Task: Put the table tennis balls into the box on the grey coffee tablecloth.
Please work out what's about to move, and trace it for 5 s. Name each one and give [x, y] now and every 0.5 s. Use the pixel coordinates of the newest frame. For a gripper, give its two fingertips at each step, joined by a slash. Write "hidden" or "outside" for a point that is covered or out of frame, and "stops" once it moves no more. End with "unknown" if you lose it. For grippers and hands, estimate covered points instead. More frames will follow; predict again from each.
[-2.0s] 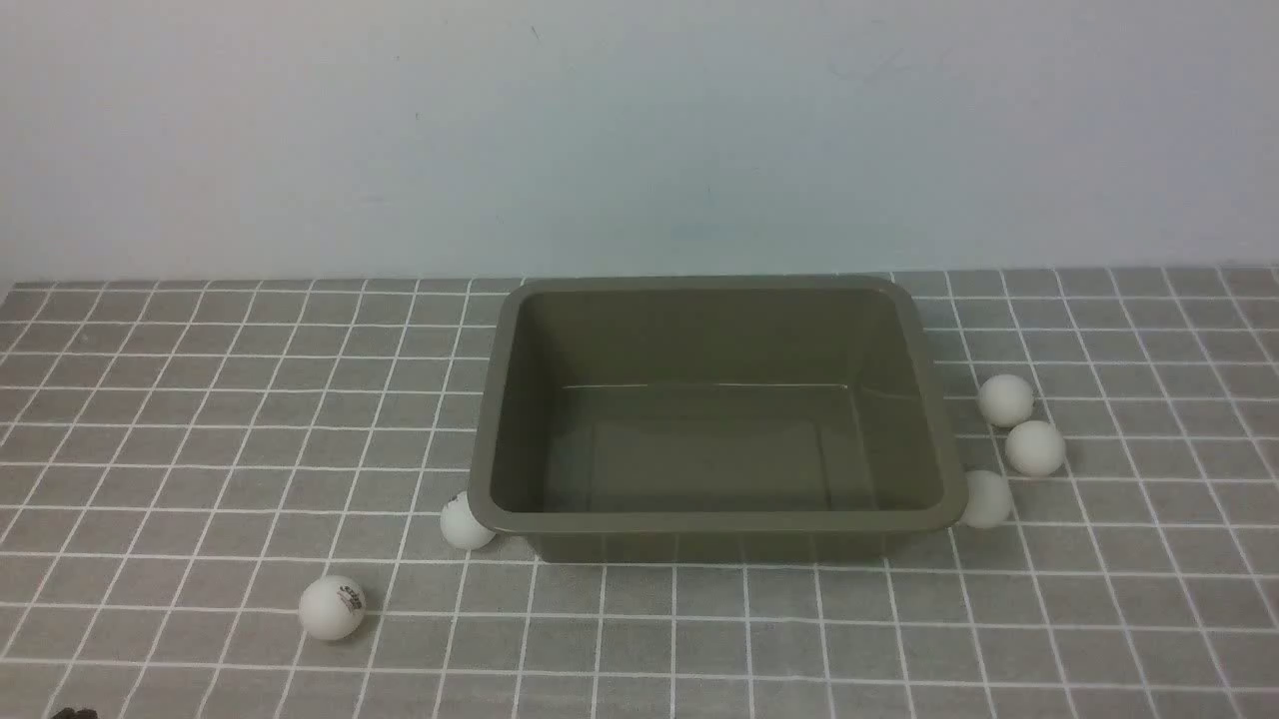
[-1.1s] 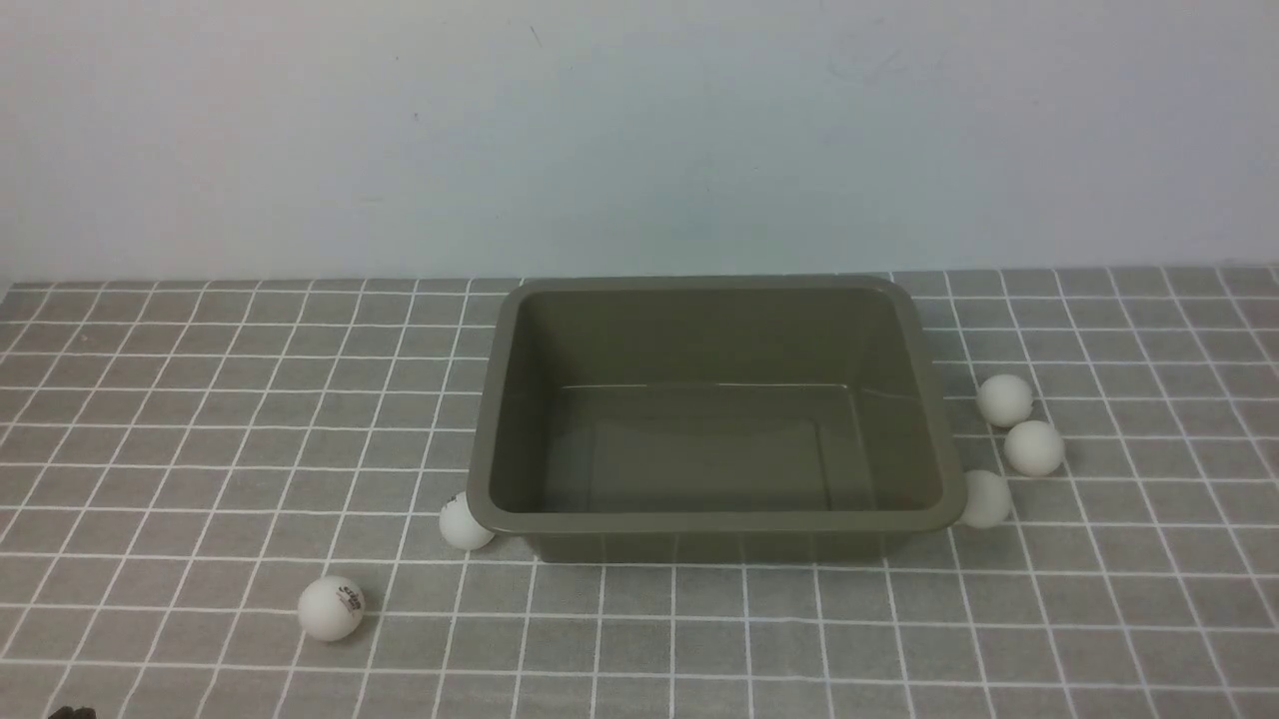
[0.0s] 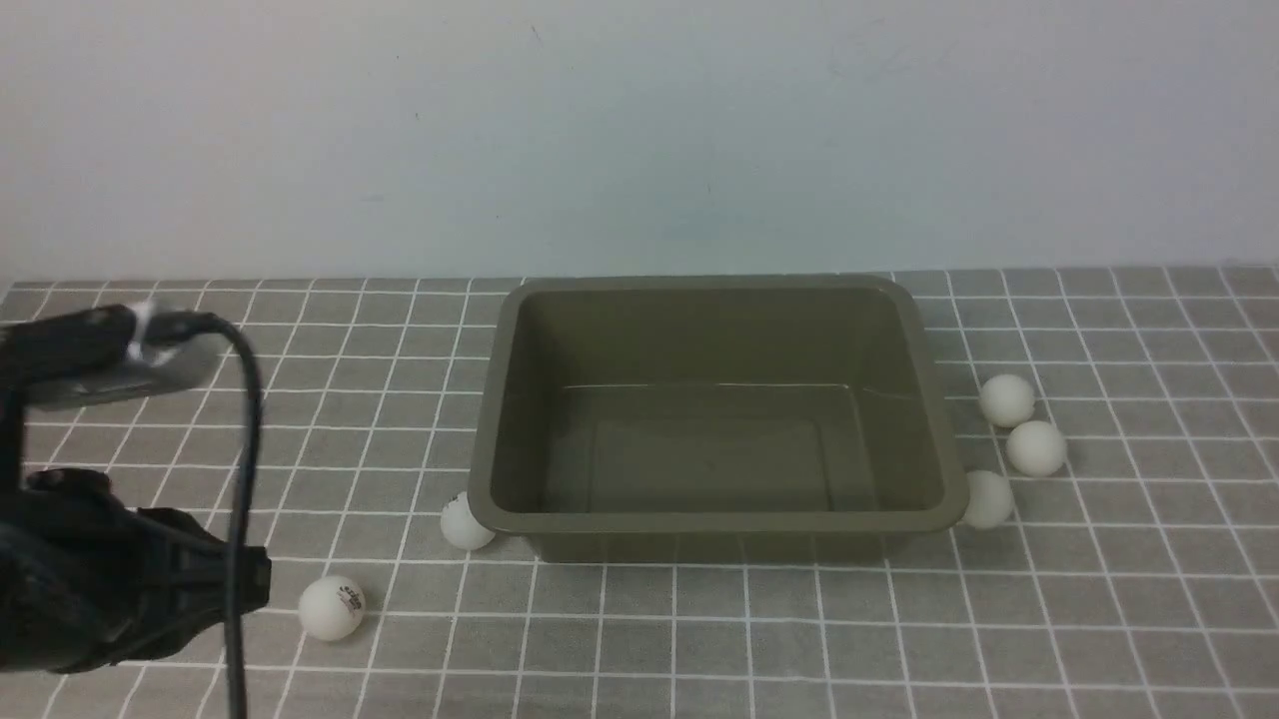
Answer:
olive green plastic box: [717, 419] [717, 419] [717, 419] [717, 419] [717, 419] [717, 419] [717, 419] [733, 419] [757, 419] stops
white table tennis ball: [332, 607] [332, 607] [328, 607] hidden [582, 505] [626, 519] [664, 515] [693, 513] [715, 515] stops
white table tennis ball: [468, 521] [468, 521] [468, 521] [468, 521] [468, 521] [468, 521] [468, 521] [478, 519] [478, 523] [448, 485] [495, 425]
white table tennis ball: [981, 499] [981, 499] [981, 499] [981, 499] [981, 499] [981, 499] [981, 499] [991, 501] [1007, 503] [1018, 512] [1022, 525]
robot's left gripper: [252, 580]/[252, 580] [291, 563]/[305, 565] [304, 594]/[376, 600] [381, 361]/[432, 371] [521, 414]/[594, 432] [268, 460]/[268, 460] [393, 501]/[443, 509] [418, 501]/[486, 506] [441, 504]/[508, 510] [445, 516]/[486, 526] [500, 347]/[547, 358]

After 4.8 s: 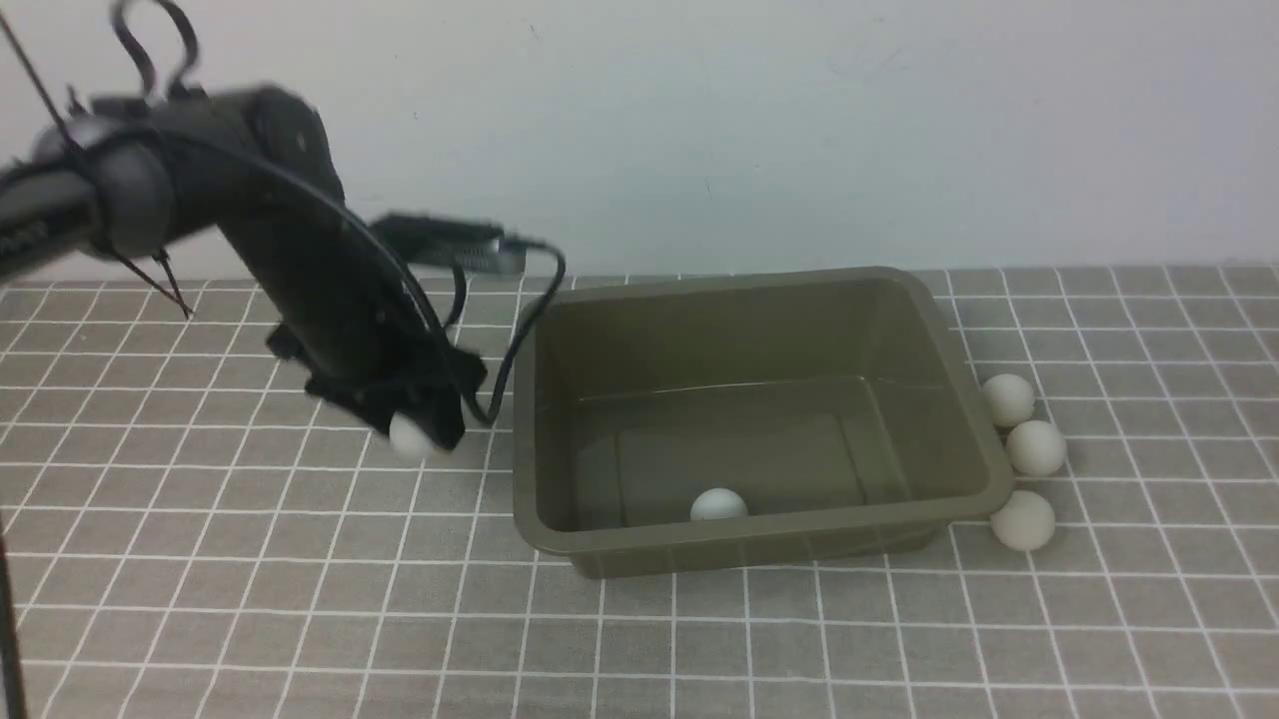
olive green plastic box: [761, 421] [761, 421] [671, 424] [636, 425] stops
white table tennis ball: [717, 515] [713, 515] [671, 518] [661, 519] [677, 521] [691, 521] [685, 521] stops
white table tennis ball: [416, 429] [614, 419] [529, 462] [500, 477] [508, 477] stops
white table tennis ball: [1023, 519] [1019, 533] [1018, 536] [1017, 537] [1017, 537] [1043, 545] [781, 344] [707, 370] [632, 397] [583, 413] [612, 428]
white table tennis ball: hidden hidden [971, 479] [971, 479] [971, 479] [971, 479] [971, 479] [974, 479] [977, 479] [971, 393] [783, 431]
white table tennis ball: [1033, 447] [1033, 447] [1033, 447] [1033, 447] hidden [1033, 447] [1033, 447] [1067, 440] [1101, 432] [1173, 419] hidden
robot's left gripper: [408, 424]/[453, 435] [602, 412]/[647, 426] [495, 413]/[558, 428] [450, 265]/[451, 265] [262, 401]/[262, 401] [196, 521]/[196, 521] [190, 526]/[190, 526] stops
robot's right gripper: outside outside outside [1232, 387]/[1233, 387] [1038, 480]/[1089, 472] [1004, 554]/[1053, 547] [744, 346]/[794, 335] [978, 370]/[1000, 364] [943, 465]/[1010, 452] [936, 409]/[987, 401] [737, 338]/[810, 309]

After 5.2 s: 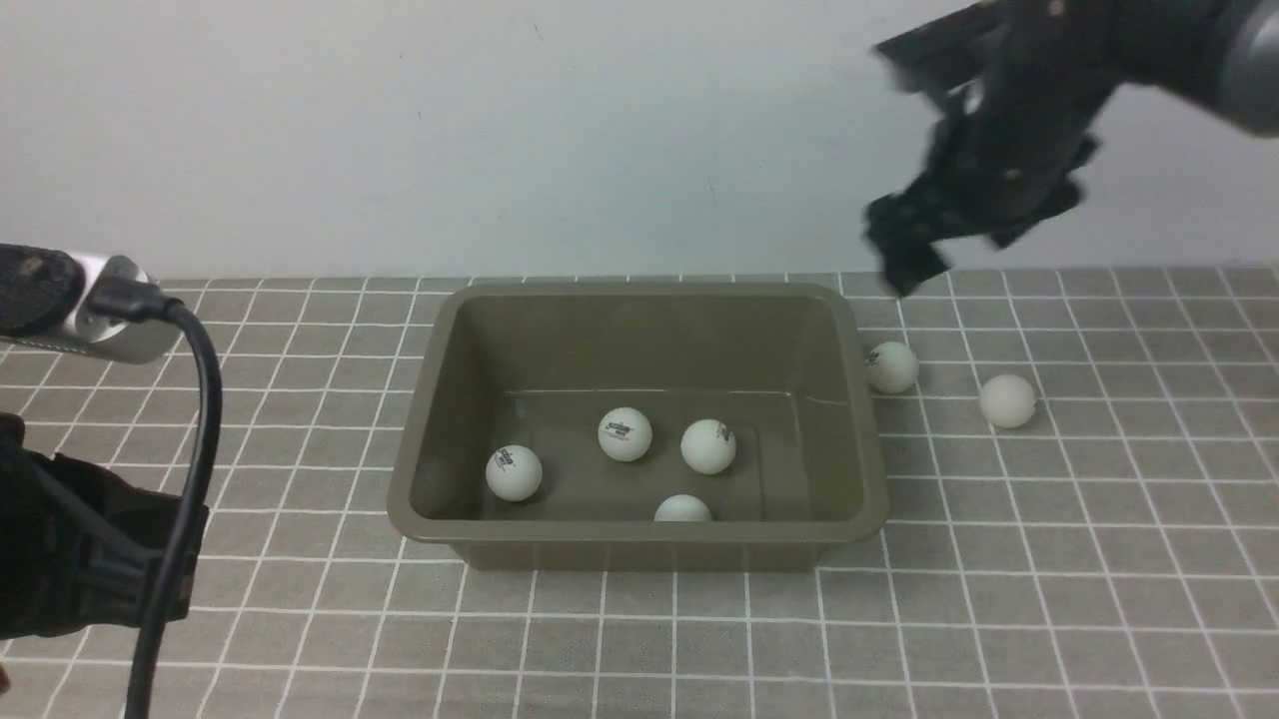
white table tennis ball: [624, 433] [630, 447] [627, 451] [629, 463] [630, 475] [625, 483] [620, 491] stops
white table tennis ball: [707, 445] [697, 445] [697, 445] [696, 446] [695, 447] [695, 447] [695, 447] [696, 447] [697, 447] [681, 477] [684, 477]
white table tennis ball: hidden hidden hidden hidden hidden hidden hidden hidden [717, 379] [589, 389] [514, 389]
robot's left gripper: [186, 527]/[186, 527] [186, 528]/[186, 528] [186, 528]/[186, 528] [201, 534]/[201, 534] [204, 521]/[204, 521] [199, 506]/[199, 506] [180, 504]/[180, 504] [180, 504]/[180, 504] [180, 497]/[180, 497] [176, 533]/[176, 533] [176, 532]/[176, 532]
robot's right gripper: [897, 285]/[989, 244] outside outside outside outside outside outside [1183, 398]/[1233, 414] [696, 297]/[759, 295] [921, 239]/[1008, 233] [951, 383]/[1026, 391]

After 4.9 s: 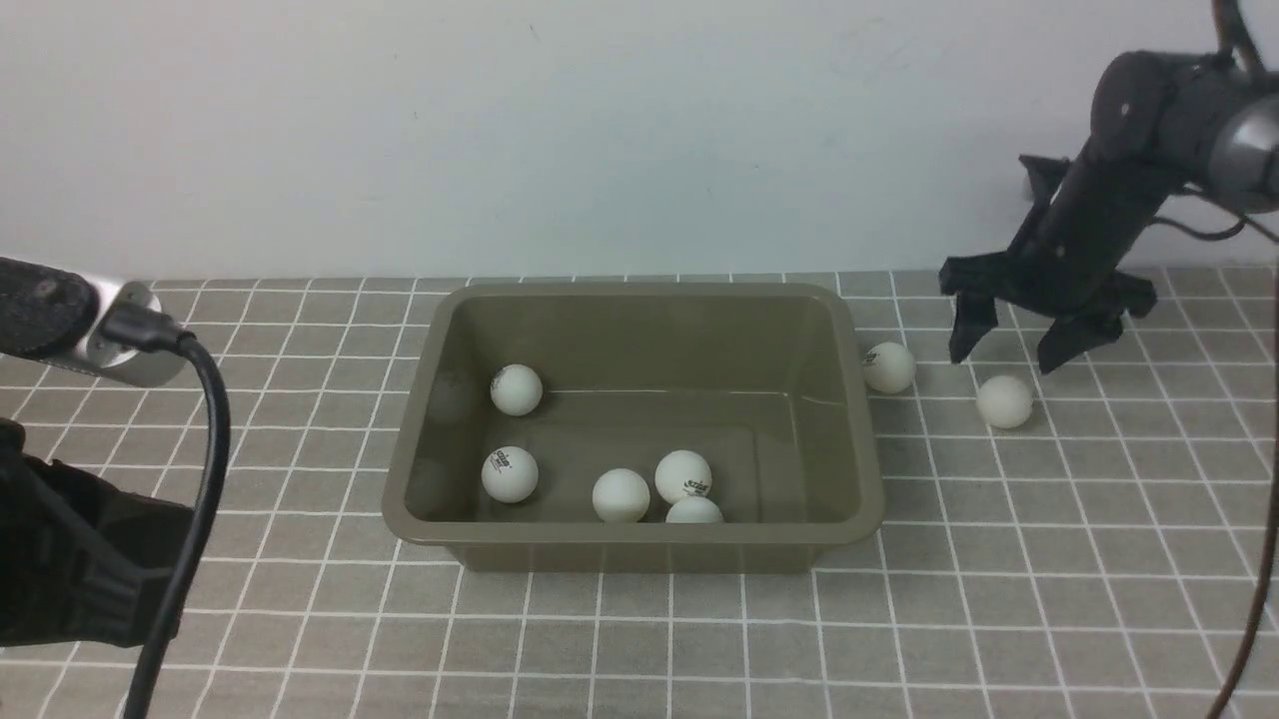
white table tennis ball: [620, 495] [630, 495] [636, 493] [561, 513] [517, 528] [514, 531] [552, 530] [563, 527] [540, 526] [552, 527] [564, 526]
white table tennis ball: [683, 477] [687, 475] [687, 475] [649, 452] [614, 431] [608, 427] [628, 439] [652, 452] [663, 457] stops
white table tennis ball: [1005, 399] [1005, 399] [755, 330] [770, 384] stops
white table tennis ball: [889, 367] [889, 367] [889, 367] [889, 367] [889, 367] [876, 264] [709, 436] [633, 505] [628, 494] stops
robot's left gripper: [176, 532]/[176, 532] [177, 523]/[177, 523] [181, 499]/[181, 499] [184, 521]/[184, 521] [183, 533]/[183, 533] [183, 543]/[183, 543] [197, 515]/[197, 515] [196, 533]/[196, 533] [207, 482]/[207, 482] [54, 473]/[54, 473] outside
robot's right gripper: [960, 357]/[1035, 366] [972, 410]/[1020, 410] [716, 332]/[760, 324] [935, 293]/[1024, 284] [856, 358]/[923, 370] [886, 266]/[935, 268] [731, 326]/[806, 309] [1190, 274]/[1191, 274] outside outside outside

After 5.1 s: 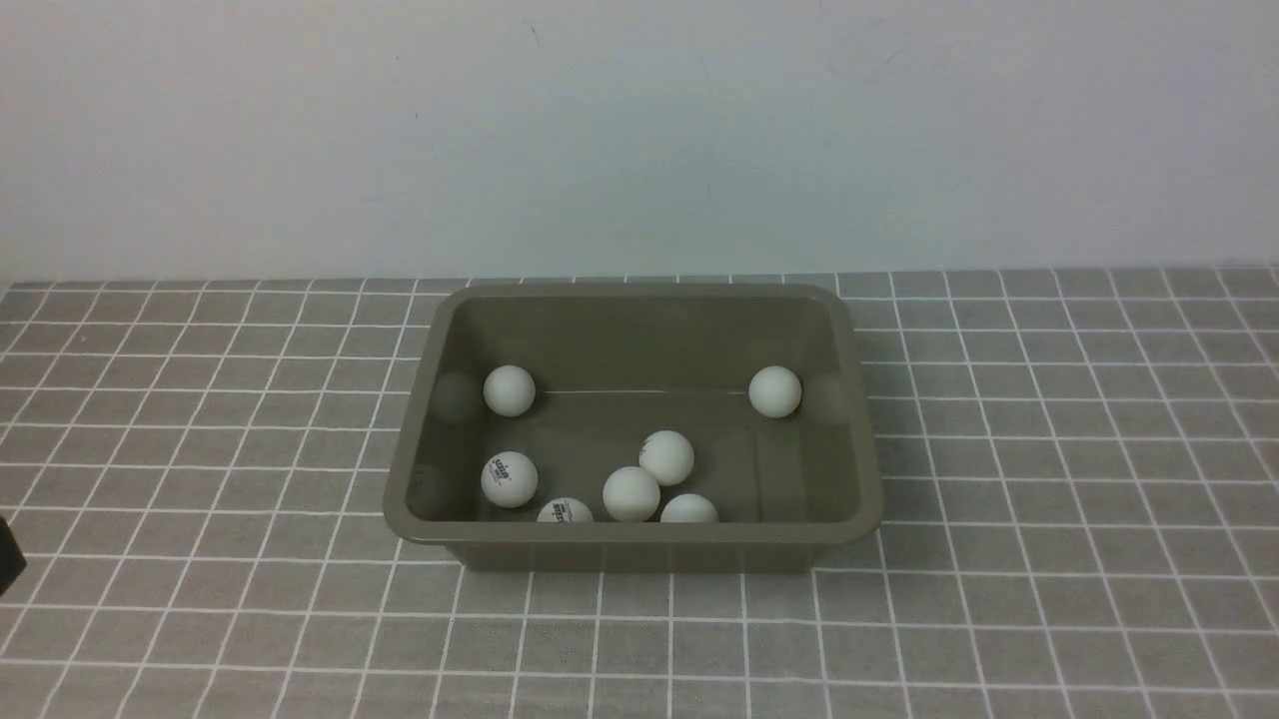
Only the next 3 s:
robot's left gripper: outside [49, 675]/[49, 675] outside stops

